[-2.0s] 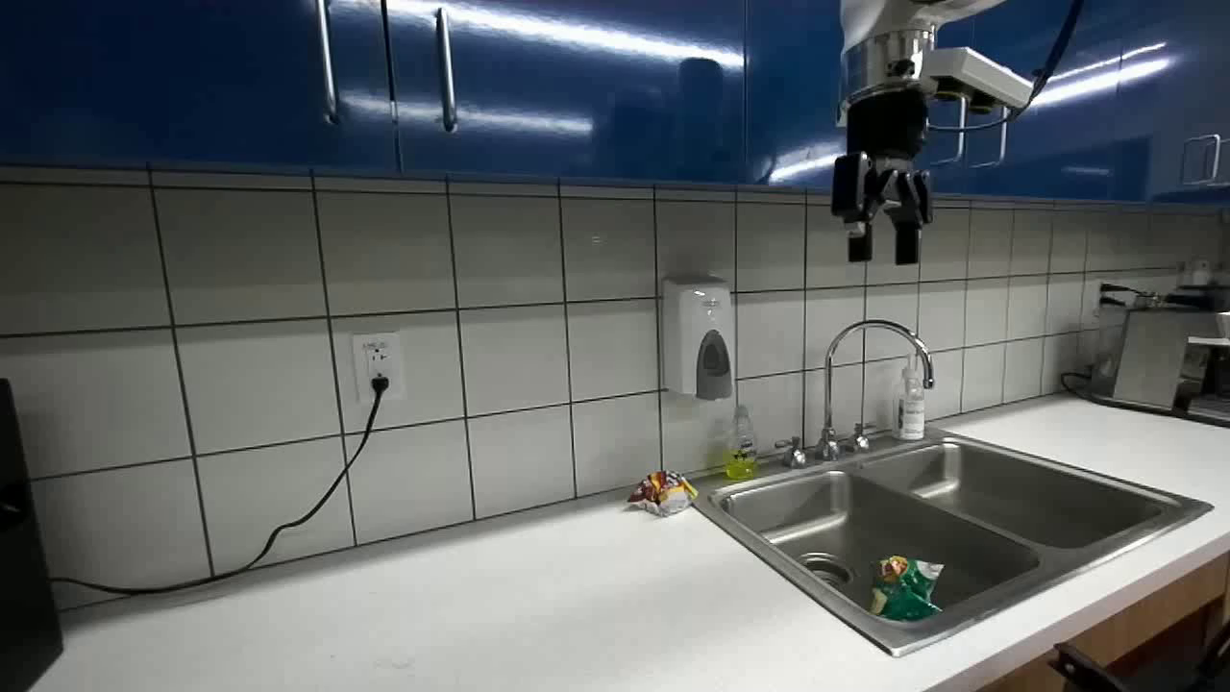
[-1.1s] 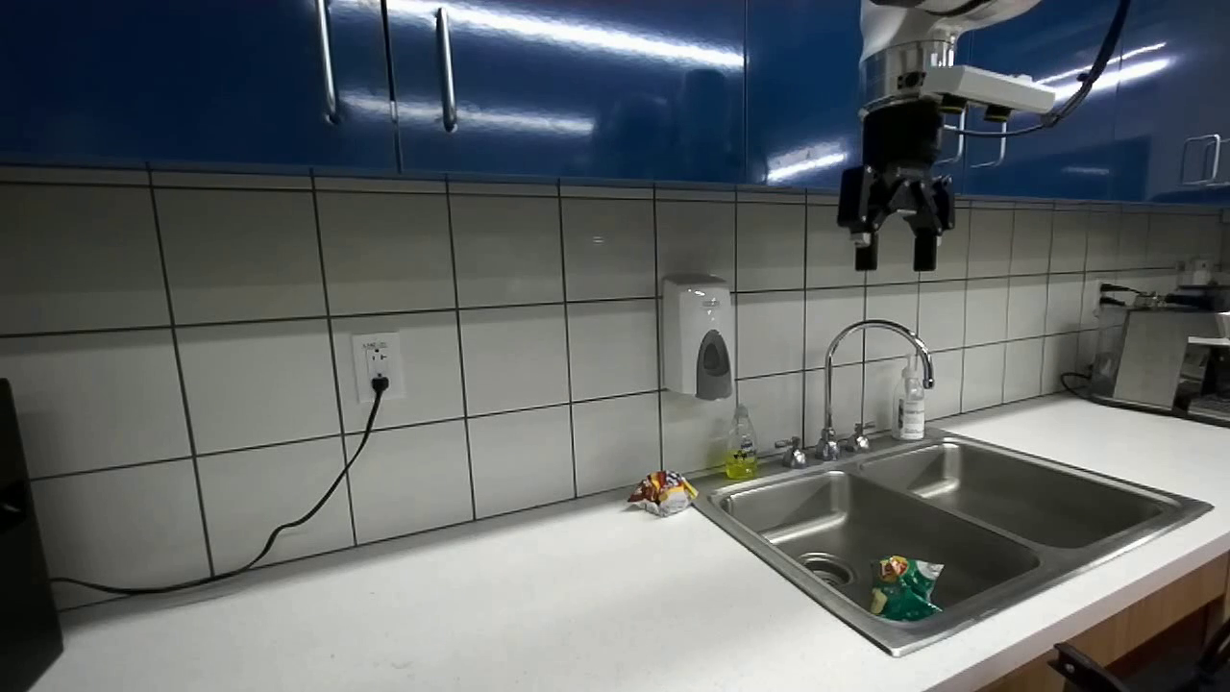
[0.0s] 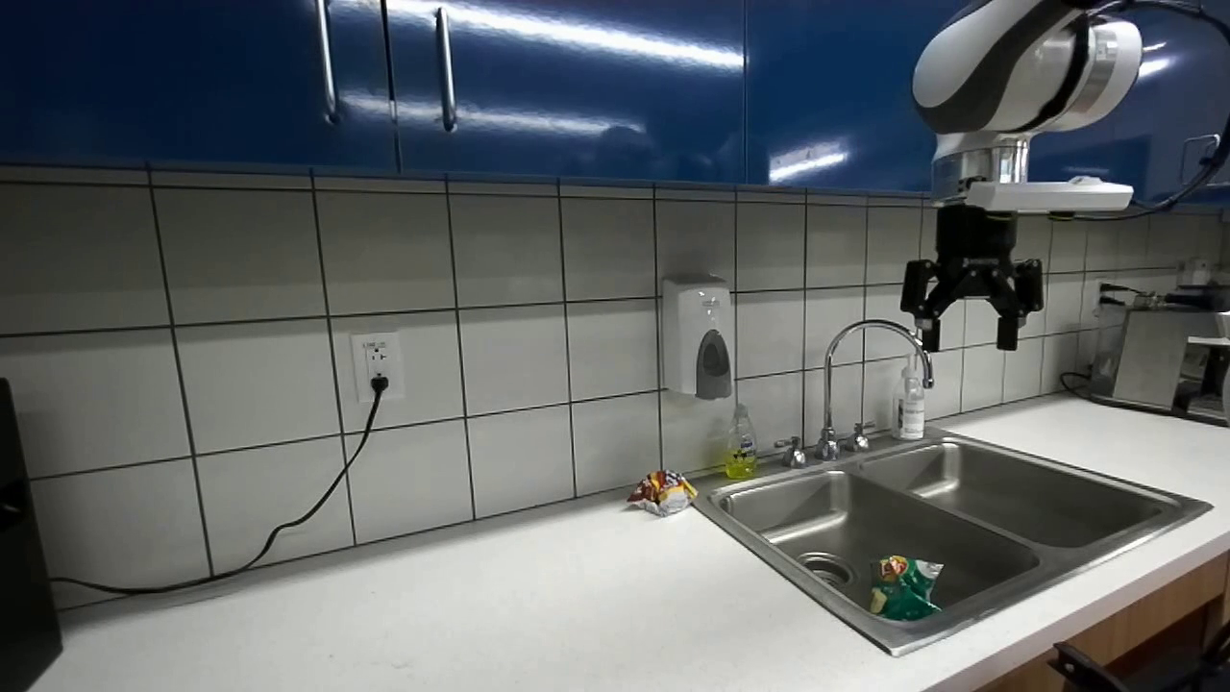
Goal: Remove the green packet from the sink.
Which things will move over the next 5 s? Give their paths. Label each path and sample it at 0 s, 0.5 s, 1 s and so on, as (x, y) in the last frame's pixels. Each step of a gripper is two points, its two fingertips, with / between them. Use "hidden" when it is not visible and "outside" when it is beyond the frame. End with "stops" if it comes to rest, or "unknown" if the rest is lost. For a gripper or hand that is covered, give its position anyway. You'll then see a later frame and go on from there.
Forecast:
gripper: (1003, 350)/(935, 353) (990, 394)/(925, 397) (973, 431)/(913, 436) (955, 456)/(898, 462) (947, 495)/(890, 501) (945, 523)/(887, 528) (945, 543)/(887, 547) (942, 551)/(885, 555) (942, 552)/(885, 556) (941, 561)/(884, 566) (934, 568)/(879, 574)

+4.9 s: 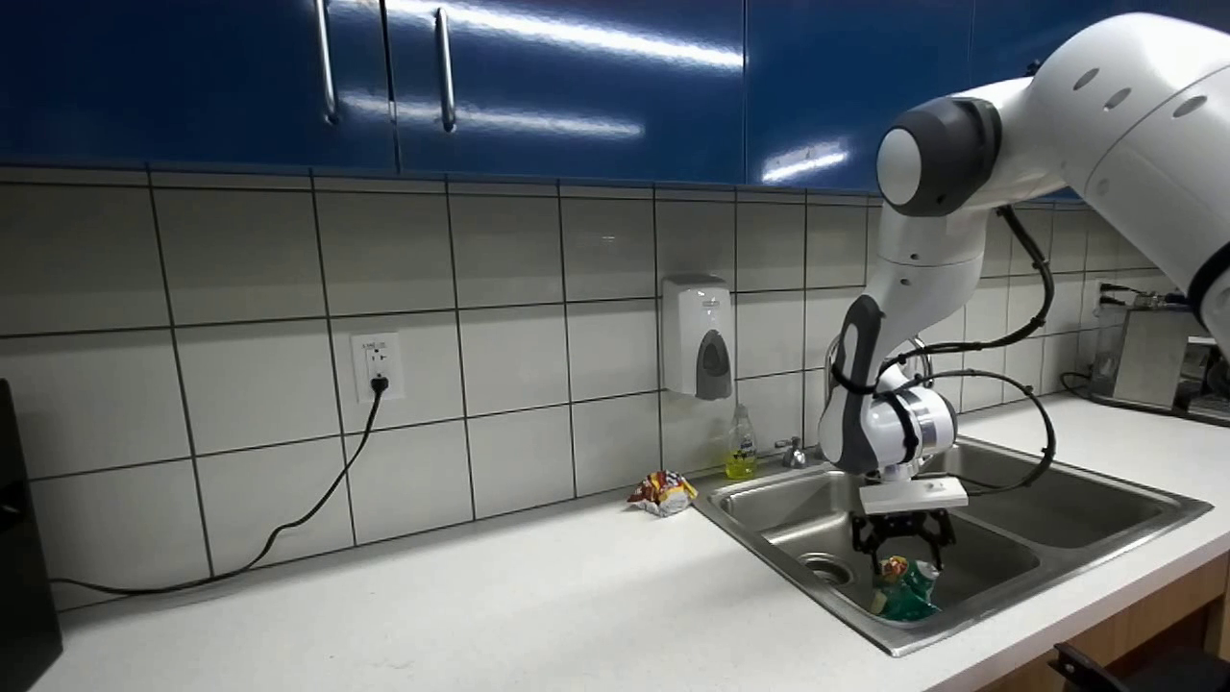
green chip packet: (905, 592) (905, 592) (905, 592) (905, 594) (896, 578) (886, 557) (882, 531) (864, 526) (828, 550) (805, 581) (801, 599)
gripper: (936, 567)/(880, 573) (925, 573)/(873, 580) (908, 583)/(887, 586) (897, 585)/(896, 585) (892, 581)/(892, 581) (879, 548)/(879, 548) (873, 520)/(873, 520) (859, 513)/(858, 513) (825, 536)/(824, 536) (803, 563)/(803, 563) (802, 582)/(801, 583)

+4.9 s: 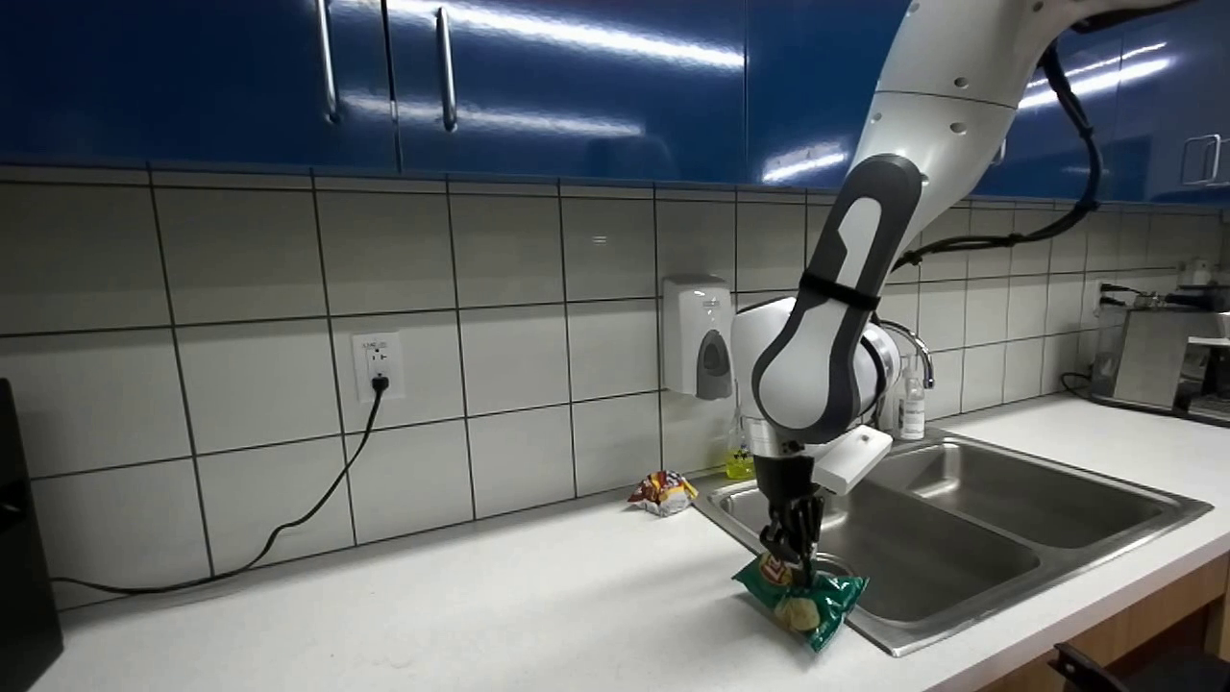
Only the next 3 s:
gripper: (801, 580)/(801, 581) (801, 583)/(798, 588) (806, 564)/(787, 590) (803, 532)/(775, 566) (822, 511)/(783, 536) (865, 502)/(817, 523) (906, 508)/(855, 530)

